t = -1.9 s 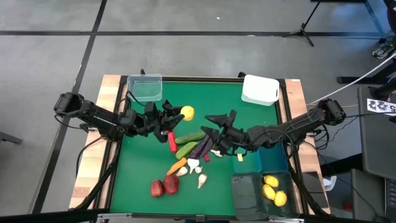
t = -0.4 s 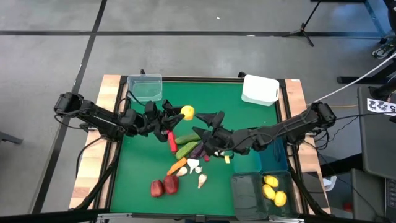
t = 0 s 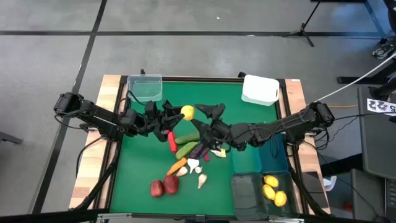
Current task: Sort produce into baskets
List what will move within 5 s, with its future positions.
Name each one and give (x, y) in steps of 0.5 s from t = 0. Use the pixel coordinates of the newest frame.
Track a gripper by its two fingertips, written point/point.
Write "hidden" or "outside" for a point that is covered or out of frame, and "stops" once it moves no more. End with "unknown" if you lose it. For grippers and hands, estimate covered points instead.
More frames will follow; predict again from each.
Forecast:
yellow lemon: (187, 112) (187, 112) (187, 111) (187, 112) (188, 113) (190, 111) (192, 109) (195, 107) (233, 126) (266, 163) (277, 191)
robot's left gripper: (185, 108)/(184, 115) (185, 108)/(184, 115) (185, 109)/(184, 115) (185, 109)/(184, 115) (186, 109)/(184, 116) (186, 109)/(185, 116) (185, 111)/(185, 121) (187, 112)/(187, 126) (187, 112)/(187, 126) (185, 112)/(187, 125) (186, 109)/(187, 121)
robot's right gripper: (191, 121)/(195, 107) (188, 122)/(191, 107) (186, 121)/(188, 106) (185, 120)/(187, 105) (185, 118)/(187, 107) (186, 116)/(188, 106) (186, 116)/(188, 106) (193, 113)/(195, 103) (230, 130)/(231, 118) (270, 172)/(272, 160) (277, 207)/(279, 197)

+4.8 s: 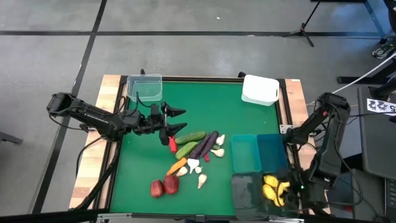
yellow lemon: (277, 187) (276, 197) (272, 207) (271, 206) (272, 207) stops
robot's left gripper: (186, 112)/(187, 124) (186, 107)/(188, 119) (186, 107)/(188, 119) (188, 119)/(188, 132) (177, 140)/(176, 155) (161, 164)/(164, 177) (147, 172)/(152, 185) (149, 158)/(155, 171) (150, 169)/(162, 176) (150, 184)/(163, 186) (148, 185)/(162, 187)
robot's right gripper: (279, 197)/(281, 186) (275, 208)/(278, 198) (274, 209)/(278, 197) (281, 216)/(284, 203) (276, 195)/(276, 182) (269, 177)/(268, 163) (268, 173)/(267, 159) (267, 171)/(267, 157) stops

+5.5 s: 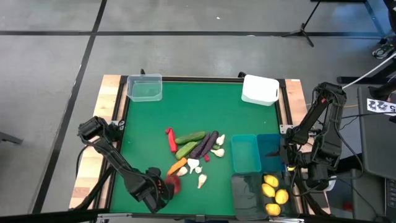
small red potato: hidden hidden (157, 170) (157, 139) hidden hidden hidden hidden (147, 82) (147, 86) (146, 85)
robot's left gripper: (152, 187)/(165, 190) (154, 186)/(164, 189) (151, 173)/(162, 175) (153, 128)/(163, 132) (157, 89)/(168, 94) (148, 73)/(158, 77) (141, 78)/(150, 80) (138, 80)/(148, 80) (140, 80)/(152, 82) (160, 87)/(168, 95) (172, 132)/(176, 144)
robot's right gripper: (266, 173)/(265, 157) (266, 173)/(265, 157) (266, 172)/(265, 157) (262, 161)/(263, 145) (259, 156)/(262, 140) (252, 147)/(257, 132) stops

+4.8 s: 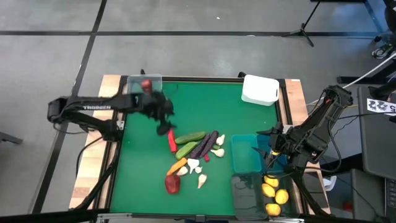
large red potato: (173, 183) (173, 183) (173, 183) (173, 183) hidden hidden hidden (165, 164) (160, 152) hidden (146, 71)
robot's left gripper: (174, 116)/(176, 127) (165, 153)/(171, 162) (161, 176)/(173, 180) (163, 181)/(177, 181) (169, 181)/(183, 181) (171, 180)/(183, 181) (168, 179)/(180, 180) (155, 166)/(168, 168) (147, 135)/(160, 139) (146, 90)/(158, 95) (134, 74)/(147, 76)
robot's right gripper: (252, 148)/(256, 134) (252, 149)/(256, 135) (253, 150)/(256, 136) (255, 155)/(257, 141) (256, 158)/(257, 143) (255, 158)/(257, 143) (255, 158)/(257, 143) (255, 157)/(256, 143) stops

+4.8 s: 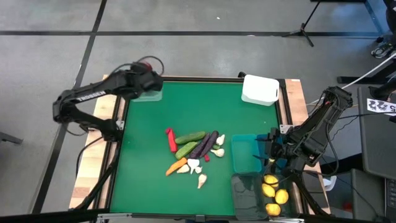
large red potato: (146, 71) hidden hidden hidden (142, 90) stops
robot's left gripper: (136, 72)/(149, 75) (129, 79)/(142, 80) (130, 86)/(141, 86) (128, 91)/(139, 90) (134, 88)/(147, 88) (141, 85)/(154, 85) (160, 97)/(169, 103) (165, 108)/(173, 117) (162, 103)/(171, 112) stops
robot's right gripper: (252, 155)/(255, 141) (252, 156)/(255, 141) (252, 156)/(254, 141) (252, 157)/(254, 142) (252, 157)/(254, 142) (252, 157)/(254, 142) (246, 147)/(251, 132) (216, 133)/(217, 118) (193, 138)/(191, 126) (185, 142)/(183, 130) (189, 142)/(187, 132)

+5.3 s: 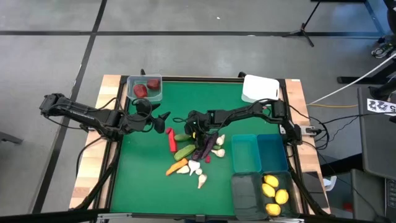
green cucumber: (189, 136) (203, 128) (226, 137) (241, 144) (246, 145) (245, 146) (244, 150) (245, 152) (247, 154) stops
robot's right gripper: (188, 138)/(187, 132) (200, 128)/(199, 121) (229, 141)/(228, 134) (250, 148)/(251, 140) (245, 150)/(251, 146) (242, 149)/(249, 147) (241, 153)/(248, 150) (242, 153)/(250, 150) (240, 154)/(249, 148) (227, 140)/(234, 129) (195, 143)/(195, 130)

